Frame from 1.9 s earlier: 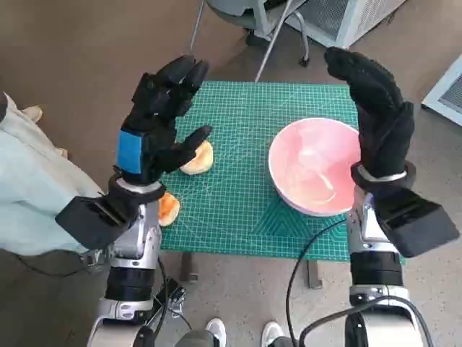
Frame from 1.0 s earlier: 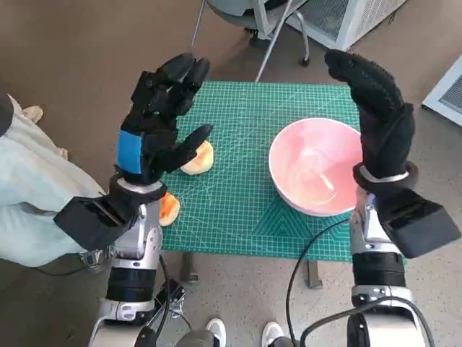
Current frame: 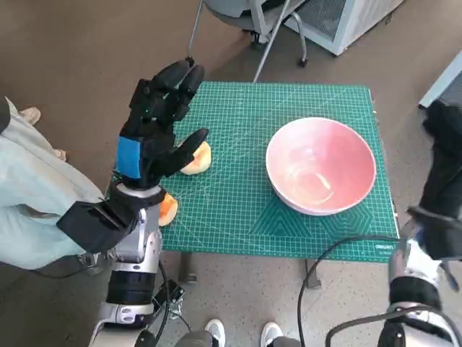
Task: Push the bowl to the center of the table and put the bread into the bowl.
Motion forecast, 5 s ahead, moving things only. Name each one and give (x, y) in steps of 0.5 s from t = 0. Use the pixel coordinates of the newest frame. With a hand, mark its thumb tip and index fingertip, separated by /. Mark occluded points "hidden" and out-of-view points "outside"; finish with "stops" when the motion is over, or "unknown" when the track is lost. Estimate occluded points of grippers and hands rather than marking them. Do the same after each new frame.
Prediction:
pink bowl: (323, 166) (311, 164) (300, 162) (288, 160) (277, 158) stops
oblong bread loaf: (151, 200) (151, 200) (151, 200) (151, 200) (151, 200) (151, 200) (151, 200) (151, 200) (151, 200) (151, 199) (150, 174)
hand on the left: (206, 131)/(200, 68) (200, 133)/(193, 70) (194, 134)/(187, 72) (188, 136)/(180, 74) (177, 142)/(168, 81) (162, 156)/(153, 98) (134, 179)/(140, 123) (134, 194)/(156, 147) (134, 208)/(171, 172) (137, 211)/(173, 184) (136, 189)/(172, 160)
hand on the right: (461, 137)/(435, 104) (440, 130)/(411, 104) (417, 122)/(387, 104) (395, 114)/(363, 103) (377, 100)/(344, 91) (368, 93)/(335, 84) (386, 76)/(343, 56) (385, 89)/(323, 56) (385, 102)/(303, 56) (385, 106)/(300, 57) (388, 106)/(302, 58)

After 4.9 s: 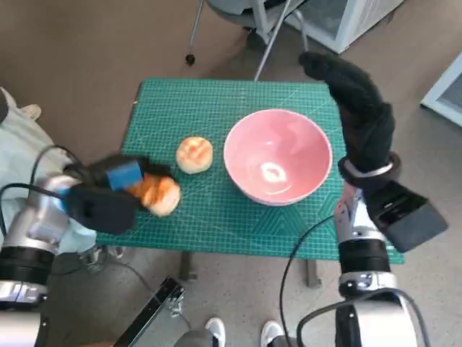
oblong bread loaf: (152, 191) (142, 107) (227, 99) (258, 128) (256, 166) (265, 165) (274, 164) (284, 163) stops
hand on the left: (139, 204)/(173, 179) (126, 131)/(167, 88) (206, 122)/(255, 76) (245, 146)/(286, 117) (235, 153)/(289, 121) (215, 147)/(262, 113) (195, 142)/(235, 106) (175, 136)/(207, 98) (182, 155)/(213, 123) (181, 157)/(208, 132) (186, 142)/(207, 123)
hand on the right: (388, 106)/(302, 57) (388, 106)/(302, 59) (385, 106)/(301, 59) (393, 105)/(306, 58) (404, 110)/(320, 60) (407, 111)/(323, 60) (409, 112)/(326, 61) (411, 113)/(328, 61) (415, 113)/(330, 62) (417, 115)/(331, 63) (418, 117)/(331, 64)

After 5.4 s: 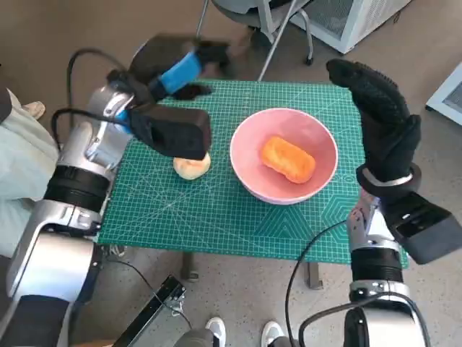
round bread bun: (189, 161) (189, 161) (189, 161) (189, 161) hidden hidden (189, 161) (185, 154) (207, 120) (248, 70) (259, 130)
hand on the left: (212, 90)/(230, 73) (264, 99)/(286, 89) (244, 121)/(273, 99) (196, 108)/(216, 64) (193, 141)/(214, 95) (190, 173)/(211, 126) (189, 182)/(213, 140) (184, 172)/(206, 144) (207, 137)/(227, 111) (249, 90)/(270, 56) (254, 147)/(283, 121)
hand on the right: (416, 117)/(329, 65) (416, 117)/(329, 67) (421, 120)/(335, 68) (428, 121)/(341, 69) (426, 121)/(340, 69) (424, 121)/(338, 69) (425, 122)/(338, 70) (427, 122)/(340, 70) (426, 122)/(339, 70) (422, 121)/(335, 71) (422, 121)/(334, 70)

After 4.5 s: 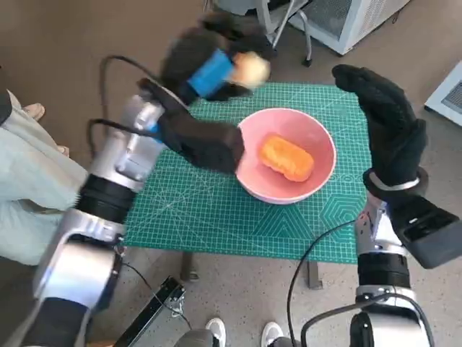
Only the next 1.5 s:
round bread bun: (248, 70) (259, 130) (260, 159) (256, 167)
hand on the left: (249, 90)/(270, 56) (254, 147)/(283, 121) (263, 149)/(279, 101) (273, 121)/(266, 40)
hand on the right: (422, 121)/(335, 71) (422, 121)/(334, 70) (426, 118)/(338, 65) (431, 114)/(343, 59)

